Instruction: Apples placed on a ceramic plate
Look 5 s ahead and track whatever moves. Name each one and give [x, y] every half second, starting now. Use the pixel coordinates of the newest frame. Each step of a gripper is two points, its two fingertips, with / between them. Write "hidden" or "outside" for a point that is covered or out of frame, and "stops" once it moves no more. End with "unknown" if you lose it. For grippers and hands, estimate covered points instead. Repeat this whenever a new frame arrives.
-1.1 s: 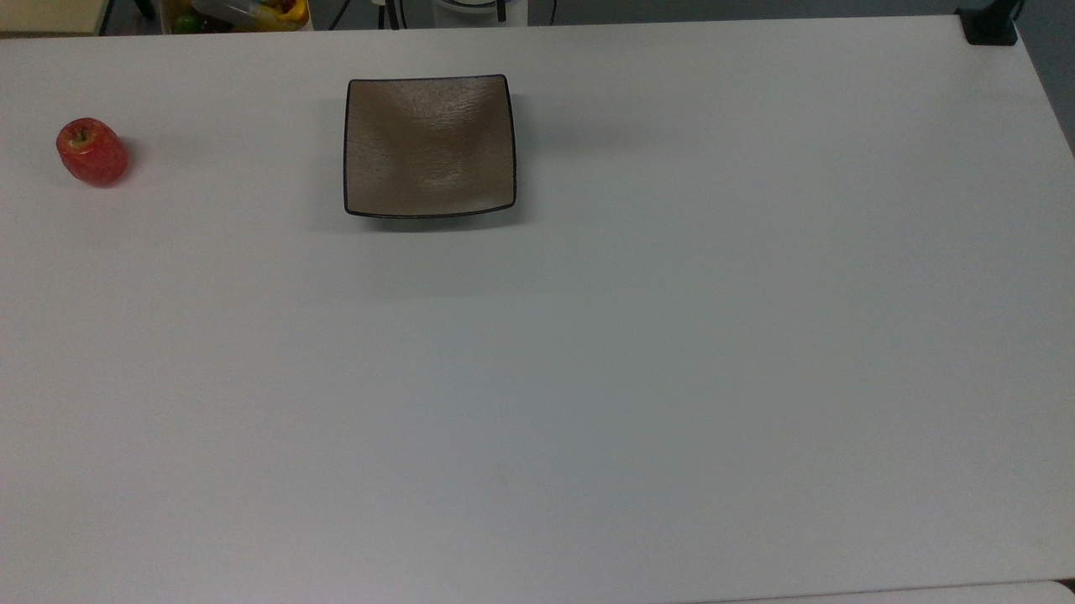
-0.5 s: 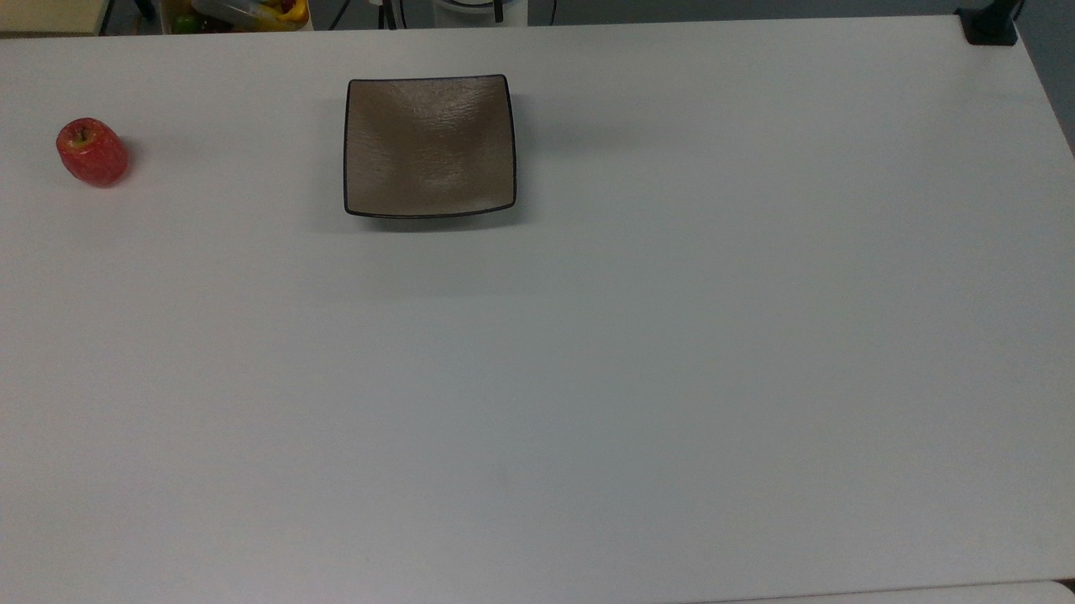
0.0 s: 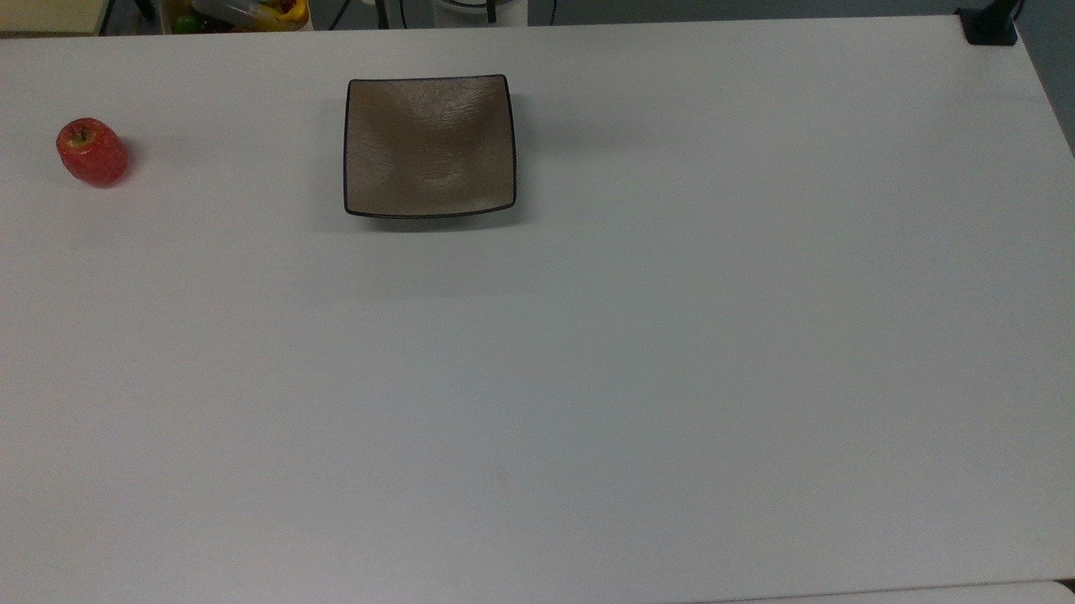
red apple: [92, 153] [92, 153] [92, 153] [92, 153] [92, 153] [92, 153] [92, 153] [93, 153] [90, 146] [71, 109] [133, 15]
black two-finger gripper: [385, 29]/[492, 23] [381, 32]/[487, 27] [370, 30]/[475, 27] outside [24, 38]/[125, 34] [23, 103]/[115, 100] [38, 138]/[125, 133] [52, 155]/[132, 148] [58, 156]/[128, 151] [39, 123]/[115, 116] [97, 35]/[176, 24]

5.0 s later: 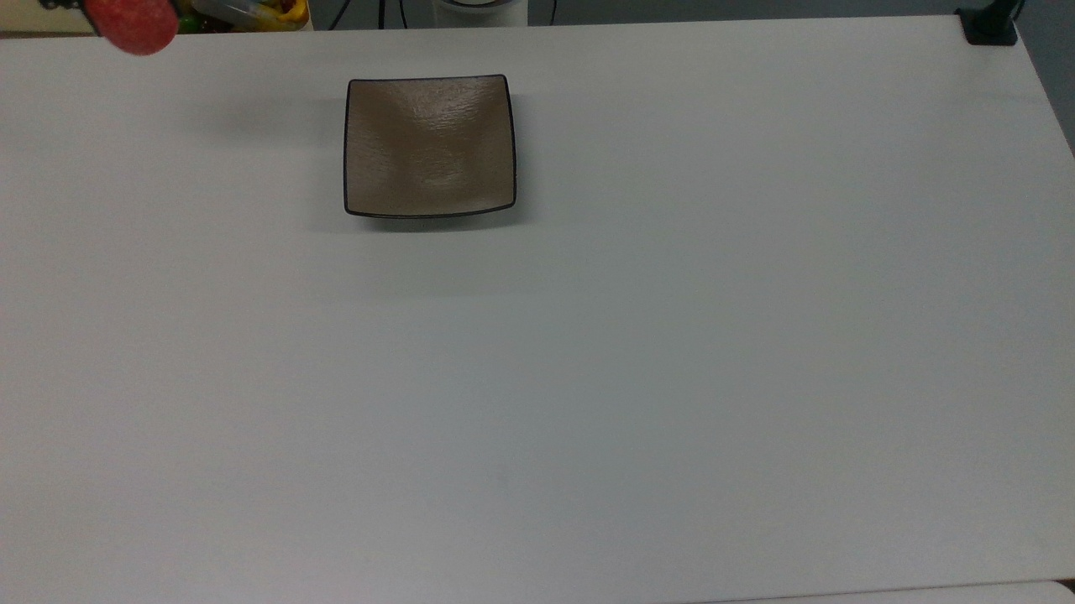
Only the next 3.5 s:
red apple: [133, 15] [306, 8] [423, 50] [440, 119] [428, 151] stops
black two-finger gripper: [97, 35]/[176, 23] outside [392, 71]/[457, 51] [408, 135]/[467, 117] [394, 163]/[457, 147] [376, 147]/[455, 134] [379, 61]/[476, 55] outside

